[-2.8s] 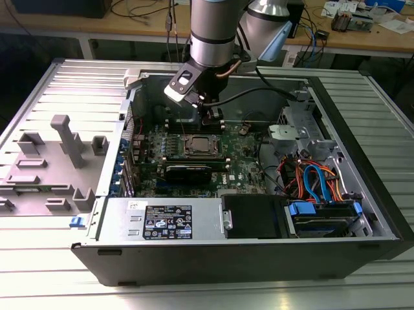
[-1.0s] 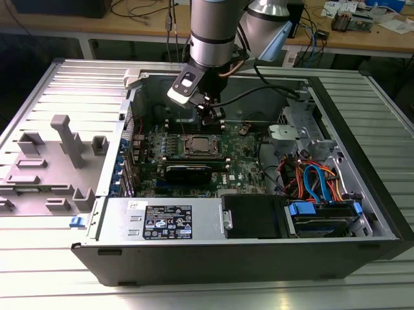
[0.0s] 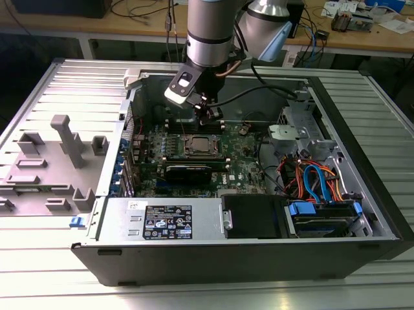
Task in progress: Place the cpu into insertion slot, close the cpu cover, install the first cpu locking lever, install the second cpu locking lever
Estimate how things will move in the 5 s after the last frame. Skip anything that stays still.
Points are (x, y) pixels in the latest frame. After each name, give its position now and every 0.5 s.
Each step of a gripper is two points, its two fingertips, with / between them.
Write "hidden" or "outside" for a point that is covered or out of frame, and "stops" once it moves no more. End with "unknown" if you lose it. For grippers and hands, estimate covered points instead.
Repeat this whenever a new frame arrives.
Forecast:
gripper: (201, 129)/(201, 129) (198, 129)/(198, 129) (194, 129)/(193, 129) (193, 129)/(193, 129) (193, 127)/(193, 127) stops

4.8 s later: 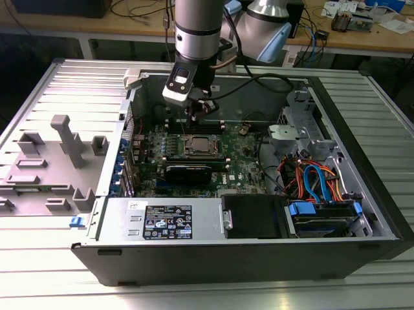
gripper: (192, 125)/(192, 125) (192, 126)/(192, 125) (190, 126)/(190, 125) (185, 126)/(184, 126) (184, 126)/(184, 126) (183, 126)/(183, 126) (180, 126)/(180, 126) stops

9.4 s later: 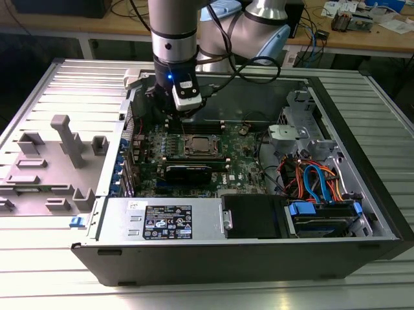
gripper: (178, 127)/(177, 127) (177, 127)/(177, 127) (176, 128)/(176, 128) (174, 128)/(174, 128) (174, 126)/(174, 126) (174, 123)/(174, 123) (174, 122)/(174, 122) (175, 120)/(174, 120) (176, 120)/(176, 120) (178, 120)/(178, 120) (182, 119)/(181, 119)

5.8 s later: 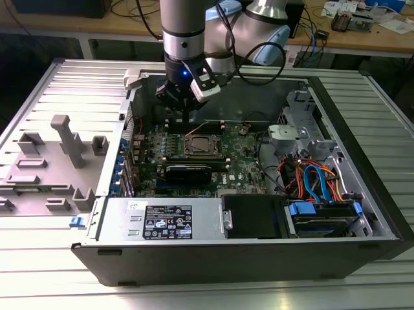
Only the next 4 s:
gripper: (186, 122)/(186, 122) (188, 124)/(188, 124) (189, 125)/(189, 125) (189, 126)/(189, 126) (190, 126)/(190, 126) (190, 126)/(190, 126) (192, 126)/(192, 126) stops

